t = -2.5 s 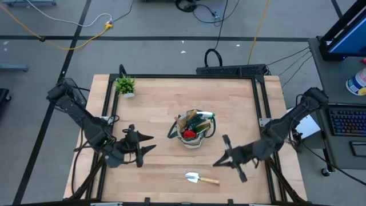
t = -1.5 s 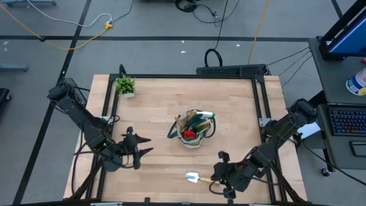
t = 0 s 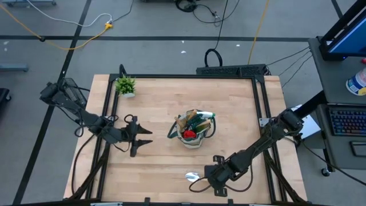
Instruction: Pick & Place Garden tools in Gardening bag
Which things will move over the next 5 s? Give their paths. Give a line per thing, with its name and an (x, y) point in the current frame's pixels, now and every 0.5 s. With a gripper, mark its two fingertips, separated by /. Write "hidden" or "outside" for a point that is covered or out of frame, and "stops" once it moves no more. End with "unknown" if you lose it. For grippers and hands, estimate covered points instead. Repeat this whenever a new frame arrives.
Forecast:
hand trowel with wooden handle: (201, 179) (201, 179) (201, 179) (201, 180) (200, 175) (194, 168) (185, 157) (180, 142) (177, 130) stops
robot's left gripper: (153, 133)/(153, 141) (153, 134)/(153, 142) (153, 134)/(153, 142) (153, 134)/(153, 141) (153, 135)/(153, 141) (154, 138)/(153, 143) (154, 136)/(152, 140) (160, 127)/(160, 132) (172, 122)/(173, 129) (175, 120)/(177, 125) (176, 121)/(178, 127)
robot's right gripper: (214, 183)/(213, 179) (212, 185)/(212, 180) (213, 184)/(213, 180) (214, 181)/(214, 179) (214, 180)/(214, 177) (206, 170)/(206, 167) (195, 155)/(195, 153) (192, 133)/(191, 131) (185, 120)/(183, 119) (180, 119)/(179, 118) (179, 119)/(178, 119)

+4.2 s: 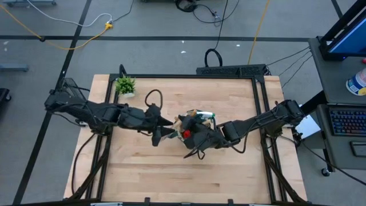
hand trowel with wooden handle: (176, 129) (175, 130) (175, 131) (175, 131) (175, 131) (173, 130) (174, 126) (178, 117) (184, 114) (189, 114) (188, 113)
robot's left gripper: (173, 123)/(175, 129) (174, 119)/(177, 125) (178, 124)/(180, 129) (179, 124)/(181, 129) (179, 127)/(180, 128) (177, 128)/(178, 130) (177, 120)/(179, 122) (184, 107)/(186, 110) (195, 105)/(196, 108) (198, 101)/(199, 104) (197, 102)/(199, 105)
robot's right gripper: (182, 118)/(181, 117) (179, 119)/(178, 119) (178, 121)/(177, 120) (179, 122)/(178, 121) (180, 122)/(177, 121) (185, 112)/(183, 110) (196, 106)/(195, 104) (208, 105)/(208, 105) (219, 111)/(219, 111) (223, 113)/(223, 113) (223, 113)/(223, 113)

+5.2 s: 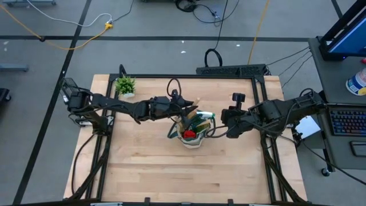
hand trowel with wooden handle: (188, 113) (186, 114) (188, 118) stops
robot's left gripper: (197, 103)/(198, 106) (194, 104)/(195, 107) (197, 110)/(198, 112) (197, 111)/(198, 115) (196, 109)/(197, 112) (200, 100)/(202, 104) (202, 97)/(203, 101) (207, 100)/(208, 104) (208, 98)/(209, 102) (208, 98)/(209, 102) (206, 103)/(207, 107)
robot's right gripper: (223, 112)/(223, 112) (223, 112)/(223, 112) (222, 112)/(222, 112) (222, 112)/(222, 112) (222, 112)/(222, 112) (222, 112)/(222, 112) (227, 114)/(227, 114) (230, 126)/(230, 126) (232, 133)/(232, 133) stops

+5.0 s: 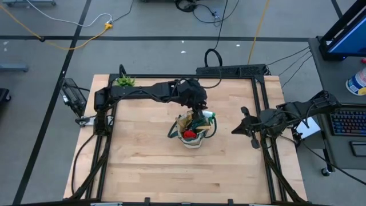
robot's left gripper: (206, 103)/(207, 107) (205, 103)/(206, 107) (207, 102)/(208, 106) (205, 101)/(206, 105) (193, 100)/(194, 105) (183, 107)/(184, 112) (164, 114)/(165, 118) (148, 116)/(149, 120) (142, 116)/(143, 119) (142, 118)/(143, 122) (140, 121)/(140, 125)

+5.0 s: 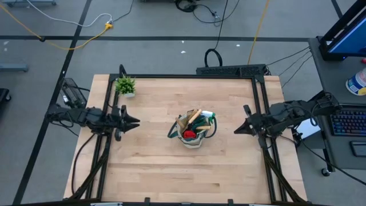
robot's right gripper: (234, 133)/(234, 133) (232, 136)/(232, 136) (235, 136)/(235, 136) (233, 134)/(233, 134) (232, 132)/(232, 132) (231, 127)/(231, 127) stops

